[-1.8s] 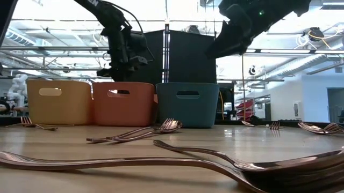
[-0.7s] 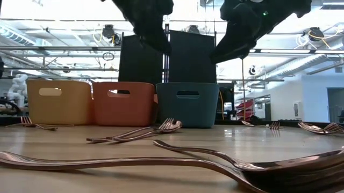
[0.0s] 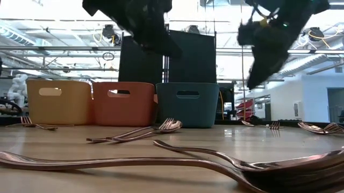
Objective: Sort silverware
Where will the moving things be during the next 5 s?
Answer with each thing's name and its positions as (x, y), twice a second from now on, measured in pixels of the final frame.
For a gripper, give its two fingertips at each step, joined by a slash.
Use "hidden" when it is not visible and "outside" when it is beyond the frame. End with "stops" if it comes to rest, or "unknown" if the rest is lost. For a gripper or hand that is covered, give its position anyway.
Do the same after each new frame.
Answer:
copper spoon: (327, 130) (327, 130) (327, 130) (325, 130) (324, 130) (328, 130) (333, 131) (334, 131) (334, 131) (302, 118) (236, 65)
robot's left gripper: (182, 56)/(183, 53) (190, 43)/(190, 40) (189, 35)/(188, 32) (189, 35)/(188, 32) (189, 35)/(188, 32) (189, 35)/(188, 32) (189, 35)/(188, 32) (189, 36)/(188, 33) (189, 36)/(188, 33) (189, 38)/(188, 35) (190, 39)/(189, 35)
robot's right gripper: (248, 87)/(250, 89) (324, 102)/(331, 102) outside outside outside outside outside outside outside (296, 120)/(296, 120) (230, 58)/(230, 58)

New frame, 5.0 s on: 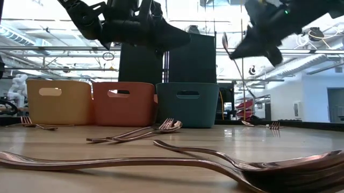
copper spoon: (236, 65) (211, 38) (193, 30) (184, 35) (183, 38) (178, 39) (152, 45) (134, 85) hidden hidden hidden
red-orange basket: (124, 104) (124, 104) (124, 104) (124, 104) (124, 104) (124, 104) (124, 104) (131, 104) (134, 103) stops
teal basket: (188, 105) (188, 105) (188, 105) (188, 105) (188, 105) (188, 105) (188, 105) (196, 105) (200, 105) stops
robot's left gripper: (190, 39)/(189, 35) (193, 35)/(193, 30) (191, 38)/(193, 34) (190, 42)/(191, 39) (190, 44)/(190, 43) (188, 50)/(188, 50) (157, 49)/(157, 49) (133, 96)/(133, 96) (134, 93)/(136, 91) (139, 52)/(141, 49) (128, 7)/(127, 2)
robot's right gripper: (230, 58)/(230, 58) (209, 26)/(209, 26) (194, 25)/(194, 25) (182, 30)/(182, 30) (183, 33)/(183, 33) (183, 29)/(188, 33) (203, 41)/(209, 45) (204, 46)/(209, 50) (206, 45)/(209, 49) (214, 47)/(219, 50) (231, 85)/(237, 85)

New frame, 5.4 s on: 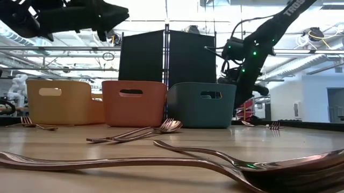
red-orange basket: (134, 103) (134, 103) (127, 103) stops
teal basket: (201, 105) (200, 105) (191, 105) stops
copper spoon: (255, 161) (255, 161) (255, 161) (255, 161) (255, 161) (255, 161) (255, 161) (255, 161) (248, 160) (223, 139) (188, 92)
robot's left gripper: (129, 15)/(129, 11) (130, 20)/(130, 16) (130, 20)/(130, 16) (134, 22)/(133, 18) (143, 47)/(140, 43) (195, 24)/(187, 15) (224, 87)/(209, 81) (201, 121)/(183, 122) (204, 151)/(187, 157) (199, 166)/(195, 168) (195, 88)/(195, 88)
robot's right gripper: (233, 109)/(233, 109) (224, 109)/(224, 109) (212, 100)/(212, 100) (199, 72)/(199, 72) (191, 57)/(191, 57) (203, 59)/(203, 59) (217, 35)/(217, 35) (223, 43)/(223, 43) (221, 32)/(221, 32) (216, 22)/(216, 22) (214, 17)/(214, 17)

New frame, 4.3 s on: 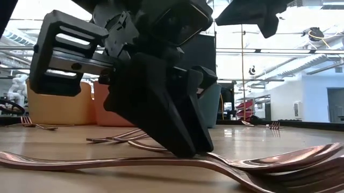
copper spoon: (238, 158) (202, 111) (167, 64) (149, 65) (136, 78) (123, 92) (123, 93) hidden hidden hidden hidden
robot's left gripper: (201, 165)/(187, 171) (199, 145)/(198, 145) (155, 65)/(155, 65) (129, 49)/(129, 49) (128, 80)/(128, 80) (129, 91)/(129, 91) (129, 92)/(129, 92) (126, 92)/(131, 91) (144, 76)/(148, 73) (168, 56)/(170, 50) (155, 93)/(158, 85)
robot's right gripper: (216, 23)/(216, 23) (214, 17)/(214, 17) (213, 15)/(213, 15) (214, 9)/(214, 9) (212, 3)/(212, 3) (212, 4)/(212, 4) (212, 4)/(212, 4) (212, 4)/(212, 4) (213, 7)/(213, 7) (227, 44)/(227, 44) (238, 76)/(238, 76)

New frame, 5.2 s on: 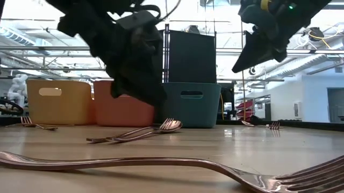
copper spoon: (146, 132) (146, 132) (146, 132) (146, 132) (146, 132) (154, 131) (156, 99) (149, 59) (137, 66) hidden hidden
copper fork: (132, 132) (132, 132) (131, 132) (127, 132) (125, 132) (119, 132) (116, 131) stops
robot's left gripper: (161, 105)/(165, 100) (159, 92)/(164, 89) (162, 115)/(169, 115) (153, 125)/(161, 126) (149, 137)/(156, 140) (156, 141)/(157, 142) (174, 110)/(175, 110) (143, 52)/(143, 52) (133, 74)/(133, 74) (130, 99)/(132, 99) (132, 98)/(137, 97)
robot's right gripper: (233, 72)/(233, 72) (222, 58)/(222, 58) (224, 59)/(224, 59) (222, 57)/(222, 57) (222, 57)/(222, 57) (221, 57)/(221, 57) (223, 58)/(223, 58) (223, 58)/(223, 58) (222, 57)/(222, 57) (224, 59)/(224, 59) (225, 60)/(225, 60)

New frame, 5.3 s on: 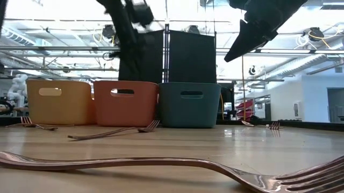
copper spoon: (256, 125) (256, 125) (256, 125) (256, 125) (256, 125) (255, 125) (232, 102) (195, 50) (174, 18) (173, 18) (177, 25)
robot's left gripper: (136, 73)/(141, 72) (143, 57)/(146, 54) (144, 36)/(144, 30) (145, 37)/(145, 33) (145, 40)/(145, 35) (145, 40)/(145, 35) (145, 40)/(145, 36) (145, 38)/(147, 32) (172, 30)/(174, 25) (174, 33)/(176, 28) (171, 28)/(172, 22)
robot's right gripper: (225, 61)/(225, 61) (221, 67)/(221, 67) (237, 92)/(237, 92) (247, 113)/(249, 113) (256, 127)/(261, 125) (255, 129)/(255, 129) (227, 99)/(228, 99) (190, 46)/(190, 46) (172, 10)/(172, 10) (171, 10)/(171, 10) (174, 19)/(174, 19)

